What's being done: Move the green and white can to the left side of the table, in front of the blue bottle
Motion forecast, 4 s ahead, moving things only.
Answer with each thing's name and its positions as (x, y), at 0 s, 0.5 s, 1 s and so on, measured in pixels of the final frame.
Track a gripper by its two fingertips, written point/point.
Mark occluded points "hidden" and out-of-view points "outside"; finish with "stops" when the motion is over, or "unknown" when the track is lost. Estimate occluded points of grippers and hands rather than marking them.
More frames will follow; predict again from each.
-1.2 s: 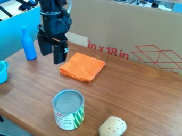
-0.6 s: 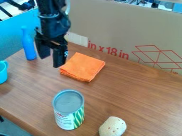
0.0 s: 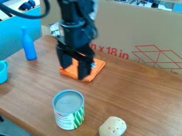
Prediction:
green and white can: (69, 110) (69, 110) (69, 110) (68, 109) (59, 102) (43, 93) (34, 88) (34, 91) (34, 91)
black robot gripper: (65, 68)/(80, 79) (73, 90)/(89, 104) (69, 98)/(85, 113) (63, 101)/(78, 116) (54, 93)/(69, 108) (40, 84)/(54, 97) (31, 78)/(46, 90) (32, 75)/(47, 87) (32, 72)/(47, 85)

